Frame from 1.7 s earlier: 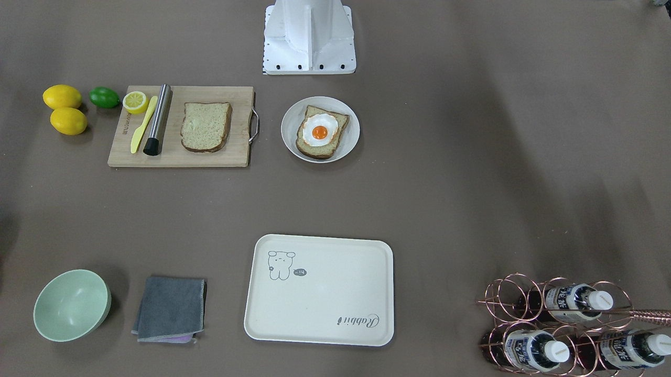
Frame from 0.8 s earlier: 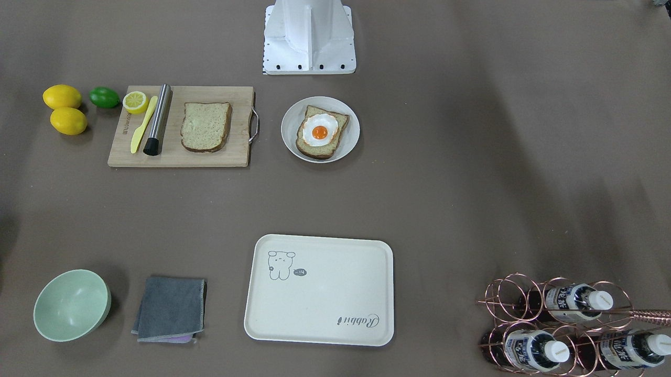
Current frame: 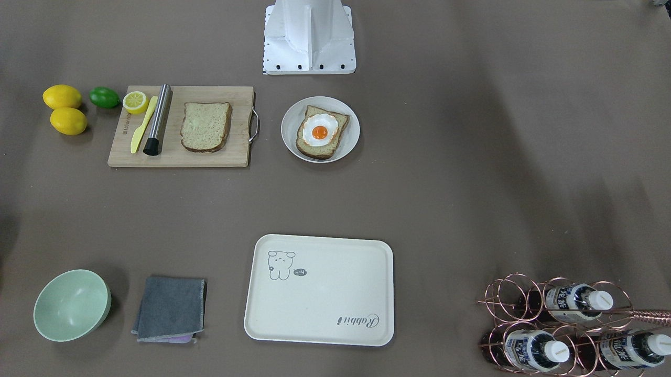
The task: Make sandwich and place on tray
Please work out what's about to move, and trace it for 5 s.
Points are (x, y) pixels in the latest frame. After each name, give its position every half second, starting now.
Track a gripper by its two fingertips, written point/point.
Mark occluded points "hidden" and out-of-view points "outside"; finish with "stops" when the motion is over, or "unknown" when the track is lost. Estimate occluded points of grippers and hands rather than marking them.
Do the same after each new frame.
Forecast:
robot's left gripper: outside outside outside outside outside outside outside (639, 172)/(604, 158) (556, 159)/(523, 146) (502, 170)/(466, 162) (473, 168)/(434, 160)
robot's right gripper: outside outside outside outside outside outside outside outside (73, 160)/(29, 163) (134, 149)/(96, 151) (180, 143)/(143, 144)

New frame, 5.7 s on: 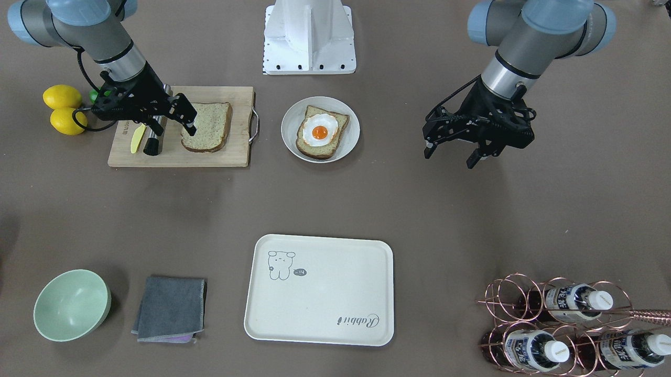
plain bread slice: (207, 127) (207, 127) (207, 127) (207, 127) (207, 127) (208, 126) (215, 121) (222, 117) (243, 114) (279, 113) (314, 112)
robot's right gripper: (194, 134)/(162, 134) (193, 134)/(166, 134) (192, 138)/(170, 138) (193, 140)/(172, 140) (195, 139)/(175, 140) (194, 139)/(182, 139) (192, 134)/(189, 134) (192, 126)/(189, 126) (230, 124)/(227, 125) (284, 115)/(282, 115) (304, 116)/(301, 116)

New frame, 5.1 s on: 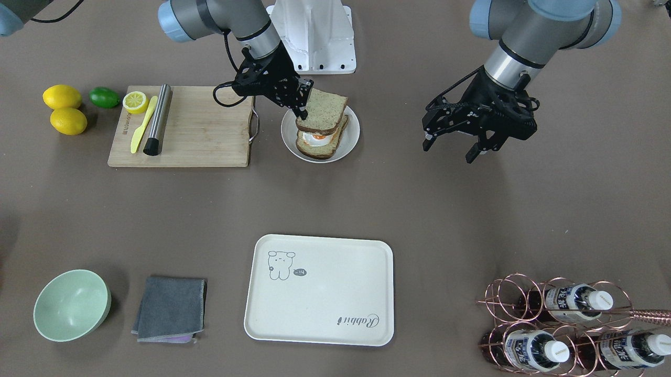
plain bread slice: (322, 112) (320, 120) (320, 125) stops
robot's left gripper: (467, 160)/(427, 149) (467, 161)/(427, 150) (467, 161)/(428, 150) (467, 161)/(428, 150) (466, 161)/(427, 150) (466, 161)/(427, 150) (462, 158)/(422, 147) (433, 149)/(397, 141) (415, 143)/(379, 136) (410, 142)/(375, 135) (408, 143)/(374, 137)
robot's right gripper: (305, 118)/(302, 118) (303, 128)/(301, 127) (303, 131)/(300, 131) (305, 132)/(302, 132) (303, 137)/(301, 136) (309, 134)/(296, 135) (302, 131)/(268, 132) (226, 162)/(188, 161) (97, 177)/(53, 178) outside outside

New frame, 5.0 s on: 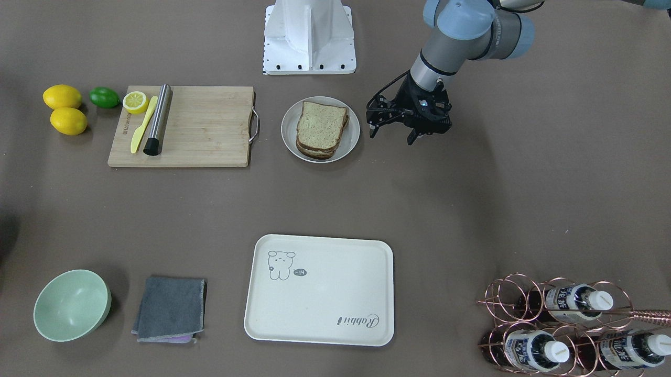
plain bread slice: (322, 127) (322, 127) (322, 127) (322, 127) (322, 127) (322, 127) (322, 127) (322, 127) (321, 125) (320, 123) (320, 143)
round white plate: (320, 130) (320, 130) (320, 130) (320, 130) (320, 130) (320, 130) (320, 130) (320, 130) (319, 128) (319, 127) (321, 147)
bread slice with fried egg: (322, 132) (322, 132) (322, 132) (322, 132) (322, 132) (322, 132) (322, 132) (322, 132) (321, 131) (320, 129) (322, 150)
robot's left gripper: (408, 143)/(374, 136) (401, 146)/(368, 140) (391, 149)/(363, 142) (374, 140)/(356, 135) (368, 135)/(352, 130) (365, 134)/(353, 130) (363, 134)/(354, 131) (362, 133)/(354, 131) (360, 132)/(355, 131) (358, 131)/(357, 131) (359, 136)/(358, 135)

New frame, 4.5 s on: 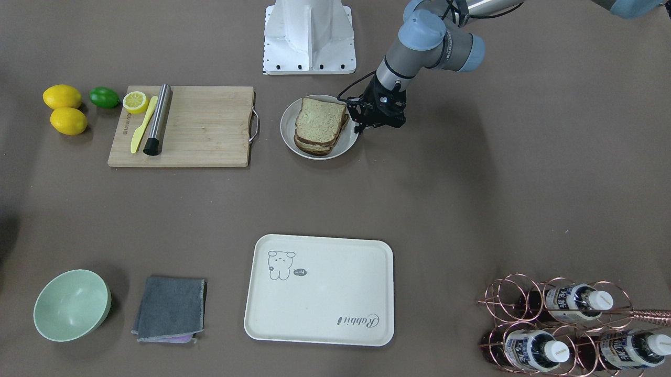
plain bread slice: (320, 123) (320, 143) (321, 164) (319, 213) (318, 254) (318, 279) (316, 289) stops
round white plate: (319, 127) (321, 148) (323, 169) (322, 216) (321, 257) (322, 282) (321, 293) stops
bread slice with fried egg: (320, 129) (322, 150) (324, 172) (322, 219) (321, 260) (321, 284) (320, 294) stops
robot's left gripper: (358, 131)/(357, 131) (359, 136)/(358, 135) (367, 165)/(367, 165) (373, 215)/(372, 215) (367, 257)/(366, 257) (369, 280)/(368, 280) (367, 283)/(366, 283) (380, 283)/(352, 283) (417, 245)/(381, 243) (474, 180)/(441, 175) (581, 159)/(544, 150)

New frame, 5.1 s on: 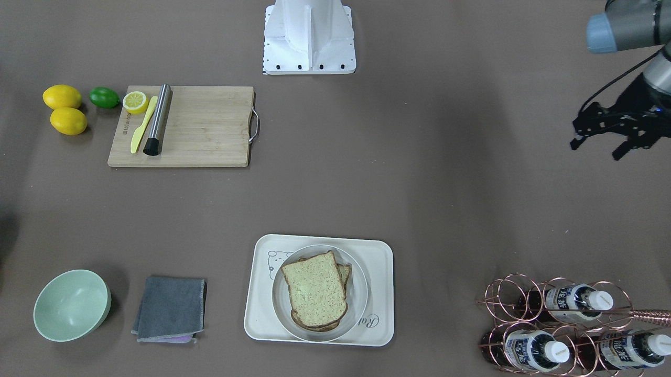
robot's left gripper: (610, 157)/(571, 148) outside outside outside stops

